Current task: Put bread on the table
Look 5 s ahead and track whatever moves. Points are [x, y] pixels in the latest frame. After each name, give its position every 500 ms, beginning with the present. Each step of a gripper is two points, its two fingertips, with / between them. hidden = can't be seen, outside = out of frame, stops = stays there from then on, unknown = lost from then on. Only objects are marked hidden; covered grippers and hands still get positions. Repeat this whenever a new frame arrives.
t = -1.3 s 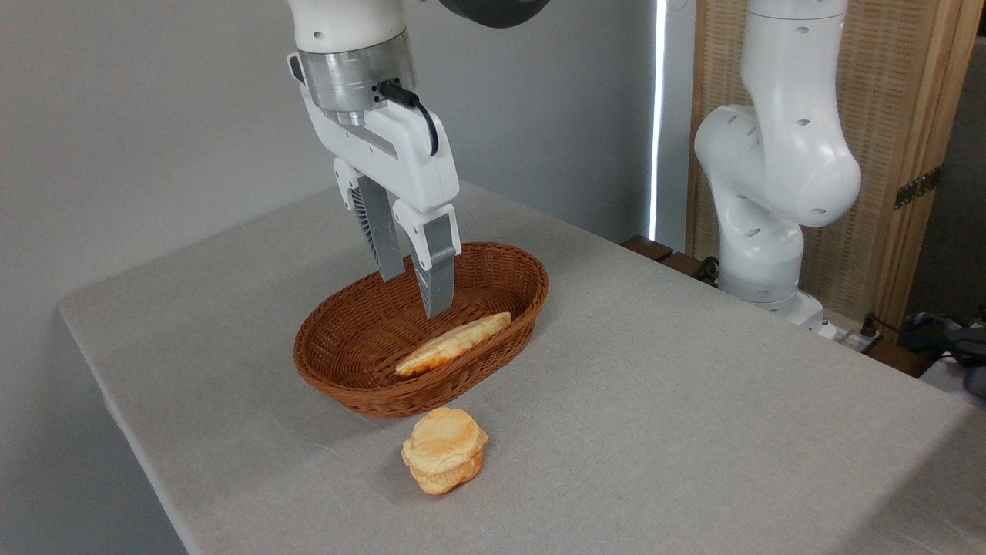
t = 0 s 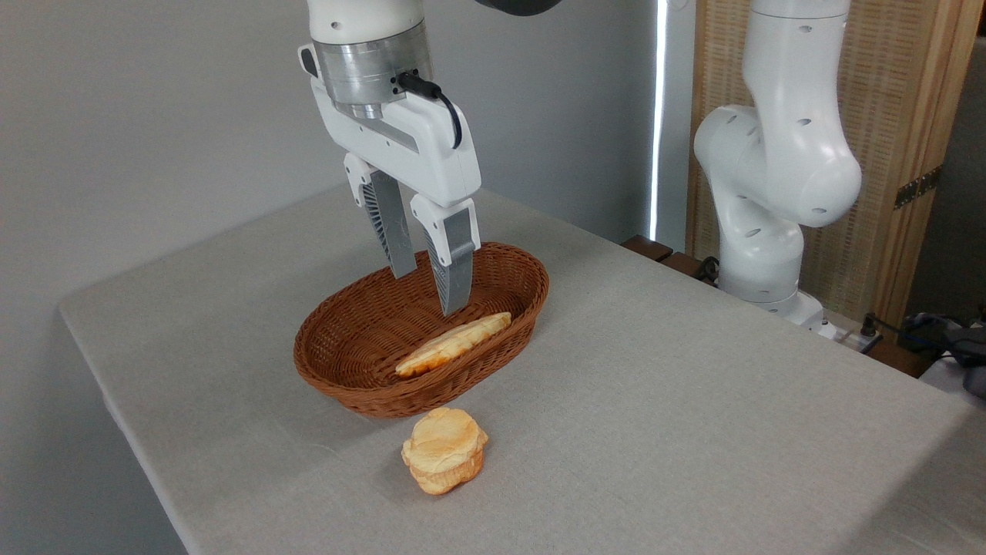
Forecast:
long flat leaf-shaped bread: [454, 344] [454, 344] [454, 344] [454, 344] [454, 344] [454, 344] [456, 344] [454, 344] [456, 341] [454, 338] [436, 323]
white robot gripper with grey fingers: [454, 311]/[405, 274] [452, 307]/[404, 271] [449, 303]/[403, 267] [437, 296]/[397, 261] [423, 315]/[391, 282] [437, 339]/[406, 310] [446, 351]/[416, 323] [439, 365]/[411, 341] [437, 367]/[413, 344] [433, 362]/[419, 350] [411, 336]/[399, 325]

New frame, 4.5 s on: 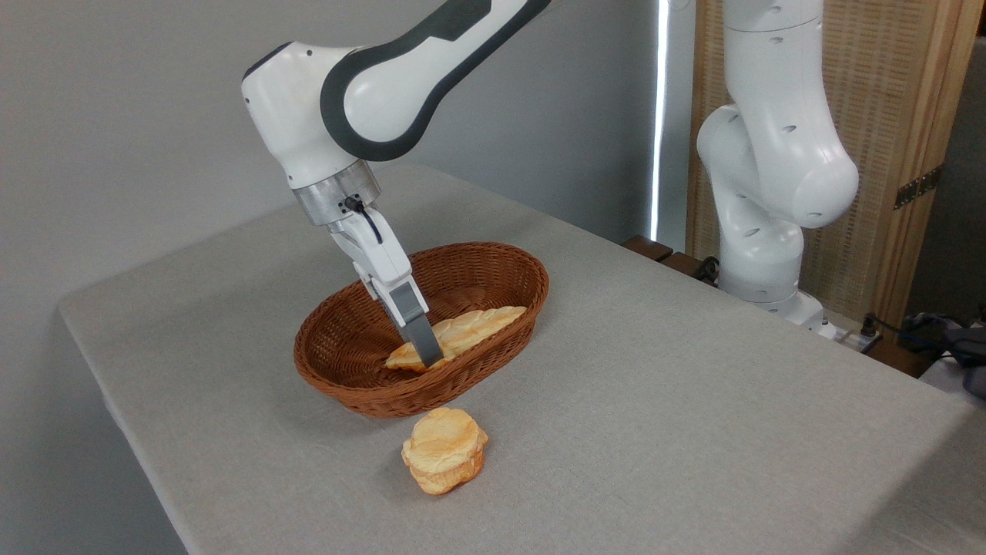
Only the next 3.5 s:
long flat leaf-shaped bread: [454, 338] [436, 323] [420, 305] [430, 302] [508, 352] [558, 385] [558, 411] [550, 438]
white robot gripper with grey fingers: [433, 362]/[419, 350] [411, 336]/[399, 325] [394, 311]/[382, 300] [404, 308]/[391, 296] [481, 364]/[463, 349] [532, 404]/[512, 388] [518, 400]/[488, 374] [490, 385]/[445, 345]

